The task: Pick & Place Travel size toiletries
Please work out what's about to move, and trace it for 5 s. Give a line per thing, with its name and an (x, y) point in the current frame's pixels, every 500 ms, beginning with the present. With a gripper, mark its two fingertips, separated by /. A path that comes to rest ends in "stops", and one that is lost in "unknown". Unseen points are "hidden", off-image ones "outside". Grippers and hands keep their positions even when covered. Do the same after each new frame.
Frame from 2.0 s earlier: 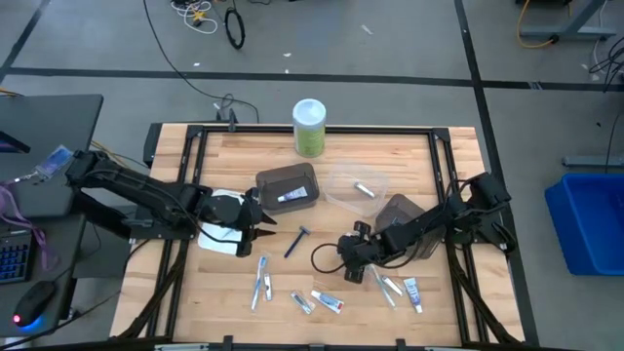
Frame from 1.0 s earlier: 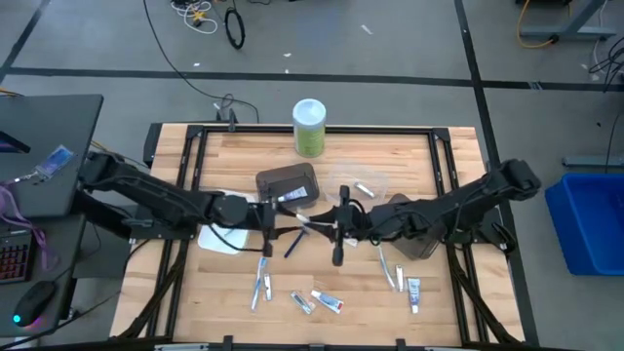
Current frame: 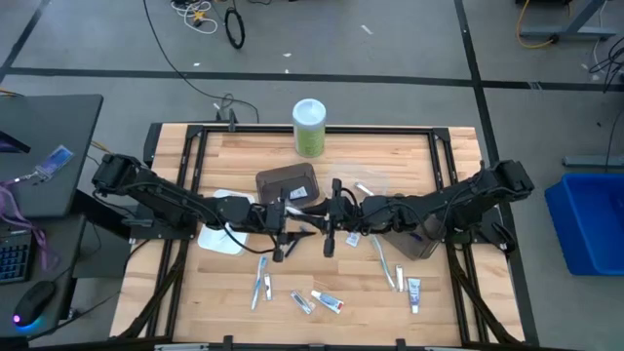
red and white toothbrush: (306, 217) (308, 221) (305, 217) (302, 215) (303, 214) (290, 204) (240, 214) (228, 223) (227, 227) stops
robot's left gripper: (317, 220)/(317, 231) (317, 219)/(317, 229) (317, 213)/(317, 223) (318, 212)/(318, 219) (318, 214)/(318, 216) (308, 211)/(308, 213) (251, 202)/(252, 203) (214, 222)/(217, 224) (219, 224)/(223, 228) (229, 218)/(234, 224) (283, 227)/(284, 236)
robot's right gripper: (297, 216)/(297, 213) (300, 220)/(300, 216) (297, 215)/(297, 212) (290, 213)/(291, 210) (292, 217)/(293, 210) (303, 226)/(305, 214) (321, 235)/(322, 223) (323, 250)/(323, 239) stops

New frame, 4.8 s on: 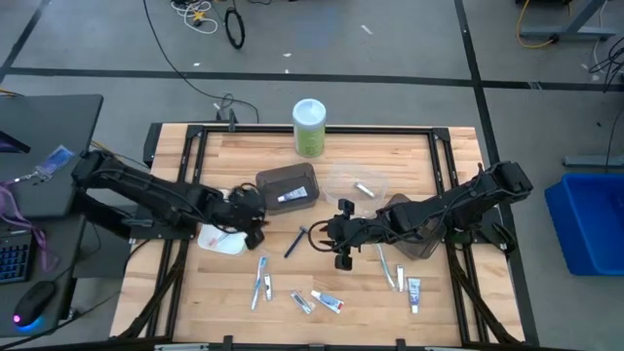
robot's left gripper: (266, 216)/(269, 224) (293, 245)/(293, 255) (311, 274)/(308, 284) (322, 290)/(318, 302) (317, 290)/(314, 301) (316, 294)/(315, 298) (290, 231)/(291, 235) (280, 191)/(282, 196) (280, 190)/(283, 198) (297, 234)/(298, 243) (293, 273)/(290, 282)
robot's right gripper: (320, 242)/(321, 232) (322, 255)/(322, 244) (322, 249)/(322, 239) (322, 242)/(323, 232) (323, 242)/(325, 233) (323, 242)/(325, 233) (327, 242)/(329, 233) (327, 243)/(329, 233) (329, 245)/(331, 236) (333, 255)/(334, 246) (332, 254)/(332, 245)

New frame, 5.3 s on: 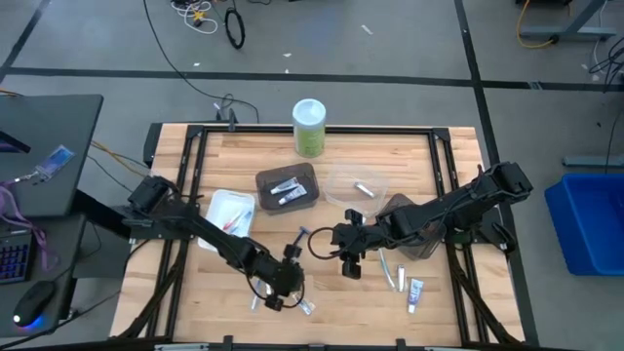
silver nail clipper: (303, 302) hidden hidden hidden (317, 248) (320, 242) (322, 241) (323, 241) hidden hidden hidden
robot's left gripper: (303, 281)/(299, 291) (299, 291)/(294, 301) (297, 290)/(294, 295) (308, 256)/(308, 260) (317, 245)/(317, 249) (319, 238)/(320, 242) (320, 237)/(321, 241) (321, 239)/(321, 243) (321, 231)/(322, 238) stops
robot's right gripper: (331, 253)/(332, 244) (331, 254)/(331, 245) (332, 256)/(332, 247) (329, 264)/(327, 255) (327, 250)/(327, 237) (326, 246)/(327, 238) (327, 241)/(327, 238) (328, 242)/(328, 240) (332, 240)/(332, 238) (350, 207)/(351, 205) (363, 192)/(366, 188)

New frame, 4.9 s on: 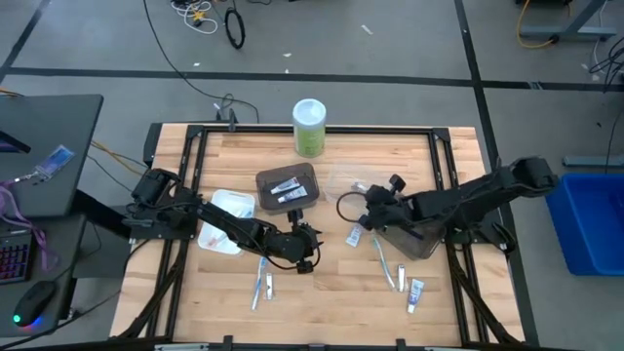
blue disposable razor: hidden hidden hidden hidden (297, 241) (298, 241) (298, 241) (298, 242) (303, 245) (310, 249) (310, 249)
robot's left gripper: (321, 233)/(323, 242) (321, 233)/(323, 242) (321, 233)/(323, 242) (310, 241)/(312, 249) (291, 234)/(295, 241) (293, 238)/(297, 245) (297, 240)/(301, 247) (293, 239)/(297, 246) (293, 242)/(295, 246) (309, 252)/(310, 252) (309, 249)/(310, 254)
robot's right gripper: (364, 194)/(366, 191) (354, 191)/(359, 185) (336, 230)/(337, 222) (344, 276)/(341, 267) (341, 268)/(339, 260) (341, 268)/(339, 260) (341, 268)/(339, 260) (341, 268)/(339, 260) (339, 264)/(337, 256) (329, 258)/(328, 250) (327, 256)/(327, 248)

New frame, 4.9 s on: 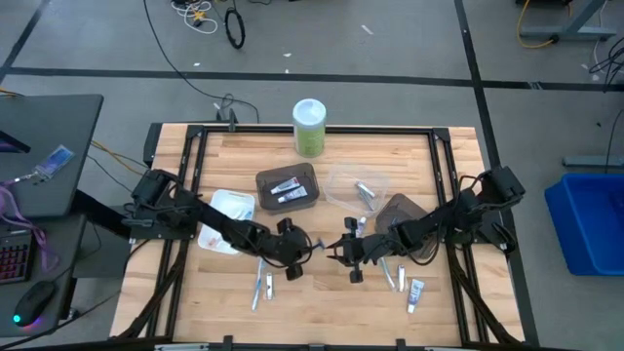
blue disposable razor: (310, 249) (312, 249) (314, 250) (318, 245) (324, 237) (332, 231) (322, 232) (314, 240) stops
robot's left gripper: (309, 249)/(310, 252) (306, 247)/(309, 256) (311, 251)/(311, 253) (322, 249)/(322, 252) (324, 235)/(325, 238) (326, 221)/(327, 224) (322, 235)/(322, 238) (317, 239)/(317, 242) (316, 244)/(316, 247) (316, 248)/(315, 251) (319, 241)/(319, 244)
robot's right gripper: (327, 256)/(327, 248) (326, 256)/(326, 248) (326, 256)/(325, 247) (328, 253)/(328, 241) (331, 253)/(331, 240) (355, 243)/(355, 232) (338, 247)/(338, 236) (317, 240)/(317, 230) (316, 247)/(316, 237) (319, 256)/(317, 245) (312, 247)/(312, 238)

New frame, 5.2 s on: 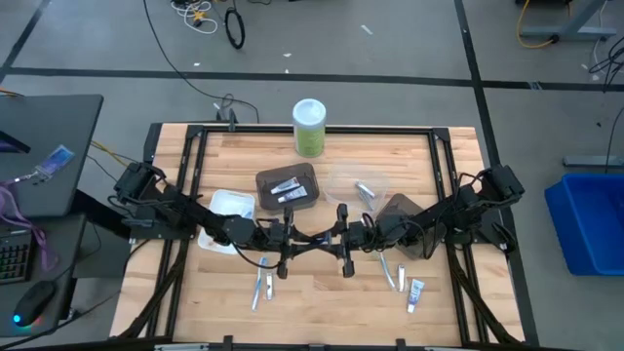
blue disposable razor: (317, 240) (317, 237) (334, 236) (359, 232) hidden hidden hidden hidden (409, 228) stops
robot's left gripper: (319, 241)/(319, 245) (319, 238)/(319, 244) (316, 237)/(316, 243) (315, 240)/(315, 246) (315, 240)/(315, 246) (315, 240)/(315, 246) (315, 240)/(315, 246) (315, 240)/(315, 246) (313, 241)/(313, 247) (315, 244)/(315, 251) (293, 252)/(294, 263)
robot's right gripper: (312, 246)/(311, 239) (311, 240)/(311, 238) (320, 238)/(321, 236) (378, 230)/(379, 228) (408, 224)/(410, 222) (406, 227)/(409, 224) (405, 241)/(407, 238) (374, 197)/(377, 193) (366, 207)/(368, 201) (365, 194)/(367, 189) (359, 191)/(364, 182)

